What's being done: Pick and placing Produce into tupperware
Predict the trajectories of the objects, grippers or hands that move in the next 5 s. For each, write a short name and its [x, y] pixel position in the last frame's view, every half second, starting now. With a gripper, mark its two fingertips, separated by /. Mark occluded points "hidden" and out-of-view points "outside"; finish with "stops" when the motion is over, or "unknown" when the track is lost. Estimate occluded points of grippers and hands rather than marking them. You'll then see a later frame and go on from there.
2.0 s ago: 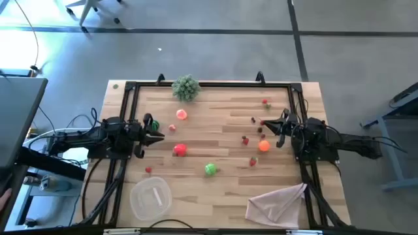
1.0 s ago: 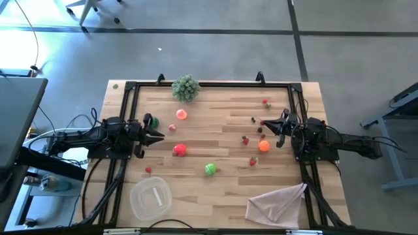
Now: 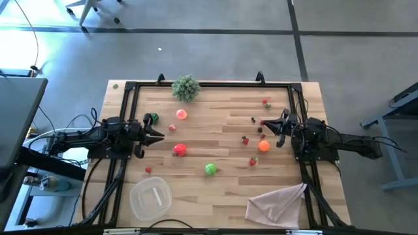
clear plastic container: [151, 198] [151, 198] [151, 198] [151, 198] [151, 198] [152, 198] [163, 186] [175, 180] [177, 179] [186, 176] [195, 166]
robot's left gripper: [165, 137]/[164, 139] [165, 136]/[164, 138] [151, 138]/[150, 140] [167, 151]/[166, 153] [153, 179]/[153, 181] [162, 186]/[162, 188] [180, 179]/[179, 181] [195, 170]/[194, 172] [187, 174]/[186, 176] [197, 168]/[197, 170] [206, 152]/[205, 154]

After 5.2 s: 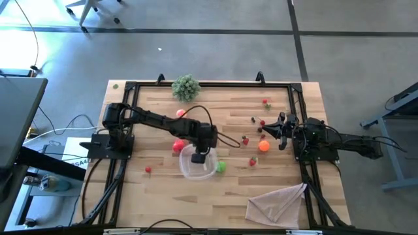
clear plastic container: [199, 162] [204, 152] stops
robot's left gripper: [209, 147]/[208, 149] [217, 136]/[216, 138] [218, 135]/[218, 137] [199, 122]/[199, 124] [180, 126]/[180, 128] [173, 130]/[172, 132] stops
robot's right gripper: [262, 127]/[262, 127] [262, 127]/[262, 127] [262, 127]/[262, 127] [262, 127]/[262, 127] [262, 124]/[262, 124] [264, 118]/[264, 118] [267, 108]/[269, 106] [263, 99]/[266, 98] [261, 98]/[264, 97] [263, 101]/[269, 99] [262, 100]/[269, 98]

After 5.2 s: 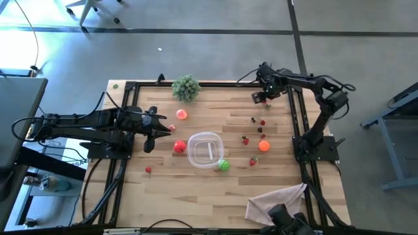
small strawberry with green leaves: [266, 104] [266, 104] [266, 104] [266, 104] [266, 104] [266, 104] [265, 103] [264, 102] [260, 101] [238, 99] [217, 134]
robot's right gripper: [261, 102]/[268, 100] [260, 105]/[267, 102] [260, 105]/[266, 102] [259, 106]/[264, 104] [260, 107]/[264, 105] [259, 107]/[264, 104] [259, 107]/[264, 104] [260, 106]/[263, 105] [254, 102]/[257, 101] [235, 102]/[236, 99] [214, 137]/[214, 132]

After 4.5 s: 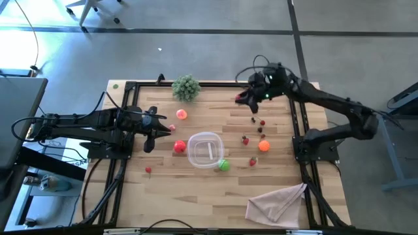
small strawberry with green leaves: [238, 99] [217, 134] [209, 143] stops
robot's right gripper: [235, 102]/[236, 99] [214, 137]/[214, 132] [205, 148]/[205, 144] [209, 149]/[209, 145] [210, 149]/[210, 144] [210, 150]/[210, 143] [218, 137]/[219, 130] [244, 125]/[247, 118] [259, 117]/[265, 114] [262, 121]/[268, 119] [261, 125]/[266, 121]

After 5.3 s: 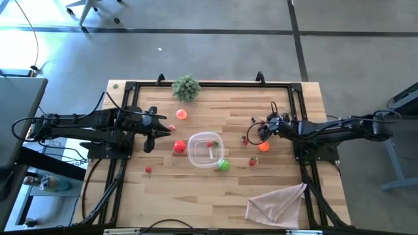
dark red cherry: [263, 123] [263, 123] [263, 123] [262, 122] [256, 119] [242, 119] [225, 129] [210, 143] [213, 145] hidden hidden
robot's right gripper: [260, 125]/[266, 122] [259, 126]/[264, 122] [259, 125]/[263, 123] [260, 123]/[262, 122] [256, 120]/[258, 119] [238, 120]/[239, 117] [218, 132]/[219, 128] [209, 146]/[209, 144] [211, 143]/[211, 140] stops

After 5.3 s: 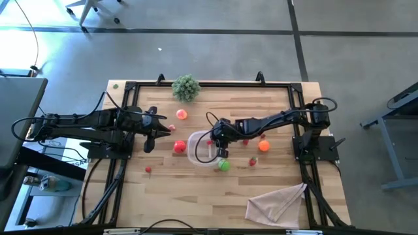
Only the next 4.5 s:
robot's right gripper: [213, 144]/[213, 140] [212, 145]/[213, 141] [213, 145]/[213, 139] [218, 132]/[219, 126] [242, 126]/[245, 120] [257, 142]/[262, 139] [262, 143]/[267, 139] [262, 146]/[269, 143] [261, 148]/[269, 144] [259, 150]/[267, 146]

